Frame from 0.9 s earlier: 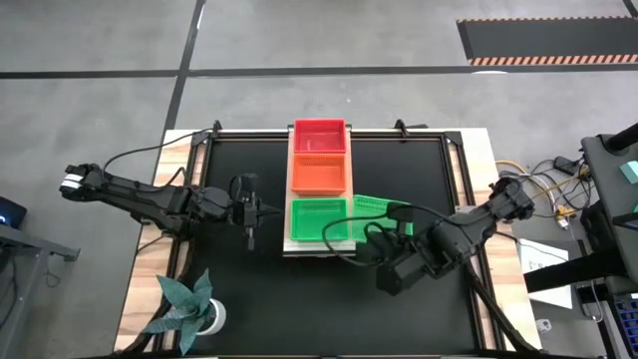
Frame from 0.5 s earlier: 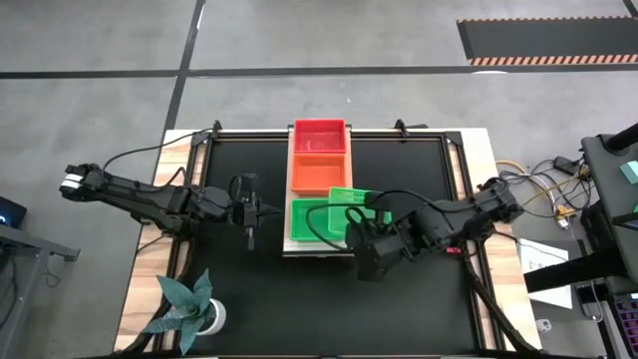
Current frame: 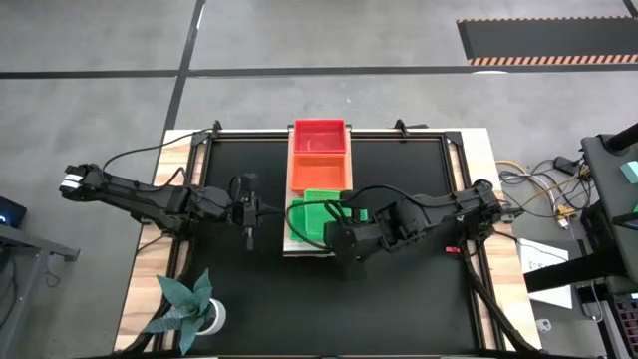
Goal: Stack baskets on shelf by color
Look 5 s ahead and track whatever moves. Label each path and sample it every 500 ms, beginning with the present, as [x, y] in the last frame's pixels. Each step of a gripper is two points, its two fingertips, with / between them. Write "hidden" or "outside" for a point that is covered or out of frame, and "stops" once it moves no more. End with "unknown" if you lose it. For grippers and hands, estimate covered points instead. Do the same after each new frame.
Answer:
green plastic basket: [335, 215] [325, 214] [322, 214] [320, 215] stops
left gripper: [282, 212]/[282, 209] [280, 212]/[280, 209] [280, 212]/[280, 209] [279, 211]/[279, 208] [279, 211]/[279, 208] [277, 216]/[277, 213] [272, 227]/[273, 224] [267, 235]/[268, 232] [261, 221]/[261, 218] [248, 209]/[248, 206] [242, 208]/[242, 205]
right gripper: [333, 236]/[333, 240] [325, 234]/[325, 238] [322, 234]/[322, 238] [321, 231]/[322, 240] [323, 226]/[326, 243] [331, 222]/[334, 238] [341, 220]/[343, 231] [352, 218]/[353, 225] [380, 209]/[380, 212] [396, 198]/[396, 201] [411, 192]/[411, 195]

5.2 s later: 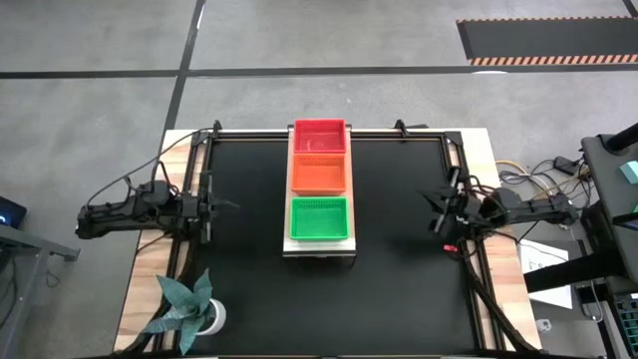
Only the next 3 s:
left gripper: [240, 208]/[240, 205] [247, 213]/[247, 210] [252, 218]/[252, 216] [254, 219]/[254, 216] stops
right gripper: [418, 190]/[417, 193] [418, 197]/[418, 200] [413, 202]/[413, 204] stops

